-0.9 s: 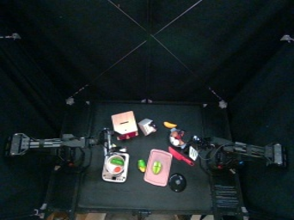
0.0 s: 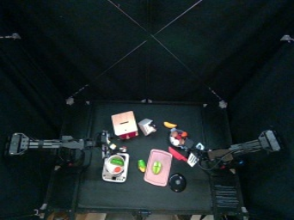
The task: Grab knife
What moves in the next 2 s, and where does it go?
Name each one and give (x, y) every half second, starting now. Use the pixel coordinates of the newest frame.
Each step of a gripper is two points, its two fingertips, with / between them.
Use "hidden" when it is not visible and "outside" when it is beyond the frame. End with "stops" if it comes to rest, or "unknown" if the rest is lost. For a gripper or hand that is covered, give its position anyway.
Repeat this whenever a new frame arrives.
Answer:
robot's right gripper: (184, 158)/(186, 153) (181, 161)/(184, 154) (184, 163)/(189, 157) (187, 166)/(192, 158) (187, 167)/(191, 161)

